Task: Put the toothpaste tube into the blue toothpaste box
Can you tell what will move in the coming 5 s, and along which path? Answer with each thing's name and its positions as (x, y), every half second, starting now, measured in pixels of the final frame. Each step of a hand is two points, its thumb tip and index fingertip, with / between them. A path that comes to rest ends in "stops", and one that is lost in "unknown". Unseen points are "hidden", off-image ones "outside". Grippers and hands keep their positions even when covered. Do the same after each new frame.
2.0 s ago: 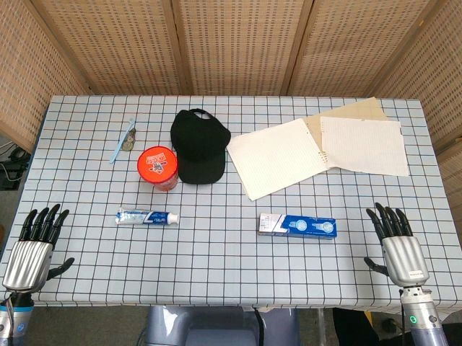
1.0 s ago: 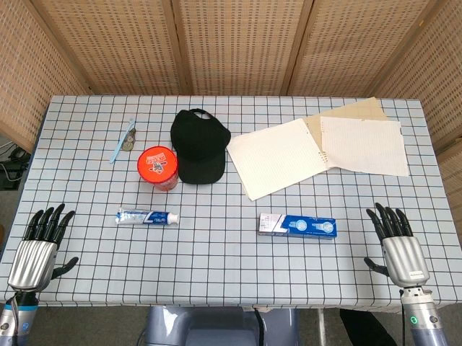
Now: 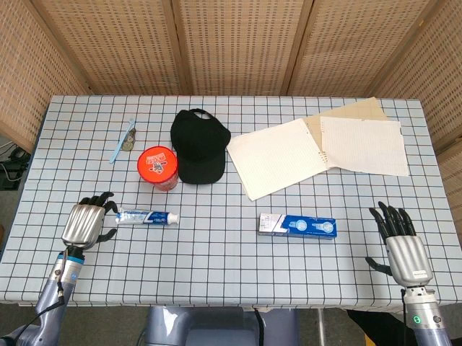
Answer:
blue and white toothpaste tube: (147, 217) (147, 217) (147, 217) (147, 217) (148, 217) (152, 216) (157, 210) (153, 207) (144, 204) (138, 203) (140, 203)
left robot hand: (116, 230)/(116, 211) (128, 228)/(131, 207) (139, 228)/(142, 207) (140, 227)/(143, 208) (137, 226)/(140, 208) (142, 225)/(144, 209) (144, 220)/(145, 207) (139, 217)/(139, 204) (130, 214)/(129, 201) stops
right robot hand: (366, 258)/(370, 208) (367, 257)/(371, 208) (367, 257)/(372, 208) (367, 257)/(372, 208) (367, 257)/(371, 208) (366, 257)/(371, 208) (363, 258)/(365, 210) (344, 257)/(343, 215) (317, 251)/(313, 212) (305, 245)/(302, 211) (300, 241)/(302, 217)

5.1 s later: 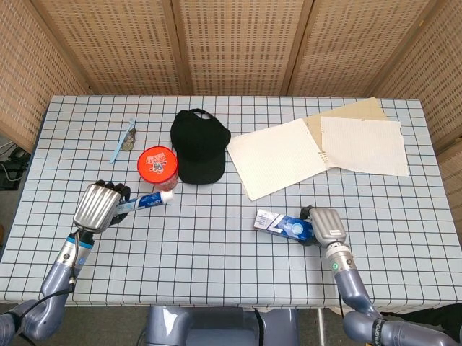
blue and white toothpaste tube: (140, 203) (147, 201) (157, 187) (176, 180) (201, 180) (223, 182) (234, 169) hidden hidden hidden hidden
blue toothpaste box: (292, 228) (276, 223) (269, 205) (266, 194) (272, 190) (270, 192) (275, 184) (288, 173) (299, 186) (306, 213) (309, 226)
left robot hand: (128, 213)/(126, 200) (132, 209)/(132, 197) (139, 193)/(143, 180) (157, 185)/(163, 172) (181, 184)/(188, 171) (199, 183)/(206, 171) (225, 180)/(242, 146) (234, 181)/(260, 144) (199, 200)/(224, 166) (144, 227)/(165, 187) (115, 235)/(129, 194)
right robot hand: (299, 241)/(302, 218) (284, 237)/(287, 214) (277, 219)/(279, 195) (275, 209)/(277, 184) (279, 204)/(282, 180) (277, 206)/(279, 182) (280, 199)/(286, 173) (292, 192)/(300, 165) (303, 204)/(311, 178) (311, 227)/(317, 204) (318, 239)/(318, 201)

